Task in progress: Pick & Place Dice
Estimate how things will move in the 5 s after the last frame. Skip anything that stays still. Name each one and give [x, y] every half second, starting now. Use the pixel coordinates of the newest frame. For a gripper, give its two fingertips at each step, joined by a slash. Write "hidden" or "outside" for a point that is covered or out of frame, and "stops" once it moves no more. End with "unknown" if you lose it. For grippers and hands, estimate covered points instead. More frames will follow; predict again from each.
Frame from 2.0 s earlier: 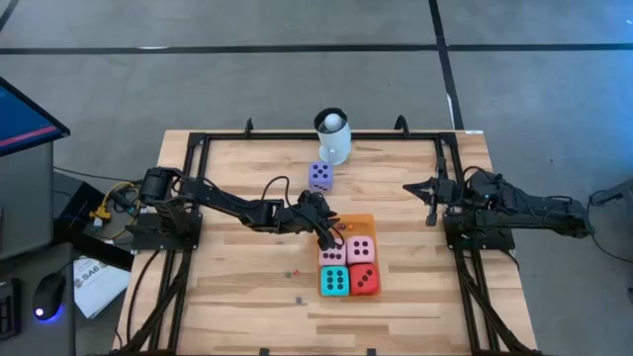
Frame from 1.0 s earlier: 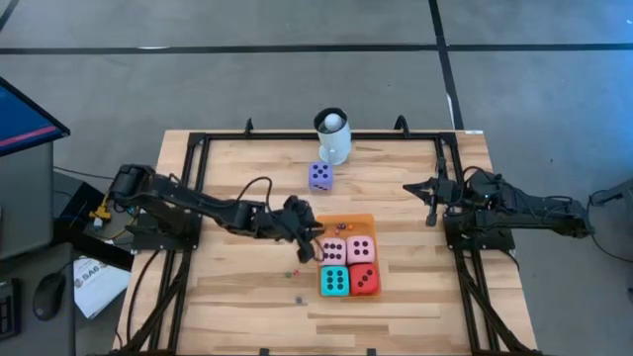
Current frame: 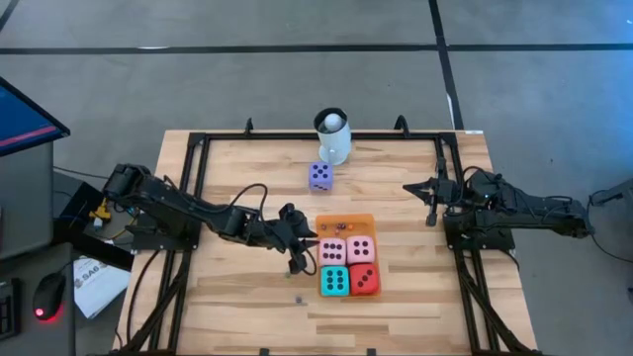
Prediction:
robot's left gripper: [318, 237]/[319, 242] [317, 236]/[319, 242] [315, 231]/[320, 248] [315, 229]/[320, 250] [315, 229]/[320, 250] [315, 229]/[320, 250] [315, 231]/[320, 251] [301, 243]/[306, 262] [302, 249]/[306, 268] [300, 263]/[302, 281] [293, 264]/[295, 283]

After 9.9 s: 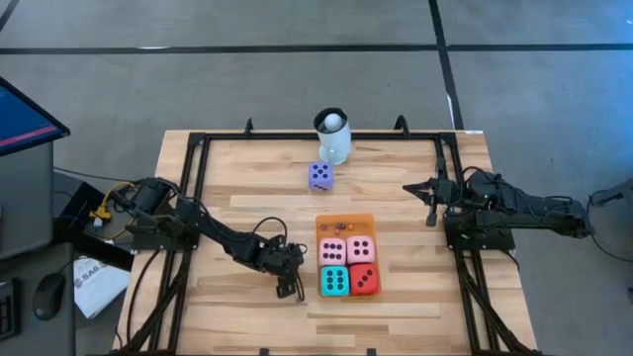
small red die: hidden hidden hidden hidden hidden [306, 240] [315, 216] [328, 201] [342, 209] [342, 217] hidden
robot's left gripper: [294, 267]/[297, 278] [295, 269]/[296, 276] [295, 271]/[296, 274] [295, 271]/[296, 274] [296, 269]/[296, 272] [304, 246]/[305, 249] [321, 210]/[321, 212] [328, 194]/[329, 196] [343, 204]/[344, 206] [341, 217]/[342, 220] [340, 216]/[342, 222]

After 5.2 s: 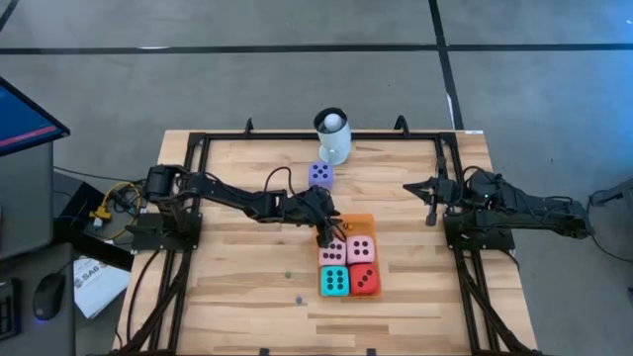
robot's left gripper: [340, 216]/[342, 221] [321, 218]/[321, 221] [305, 252]/[305, 252] [294, 271]/[294, 271] [288, 268]/[288, 268] [286, 263]/[291, 273] [284, 260]/[294, 277] [284, 260]/[294, 277] [286, 263]/[293, 282] stops

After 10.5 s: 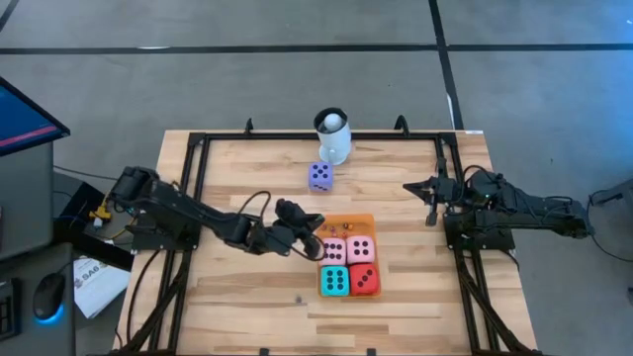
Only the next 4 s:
small green die: [322, 219] [327, 220] [332, 222] [335, 224] [335, 224] hidden hidden [338, 226] [338, 226]
robot's left gripper: [321, 215]/[323, 217] [331, 213]/[333, 215] [334, 220]/[337, 223] [334, 221]/[337, 224] [335, 220]/[337, 223] [333, 217]/[339, 224] [336, 215]/[342, 223] [337, 207]/[341, 214] [340, 202]/[344, 209]

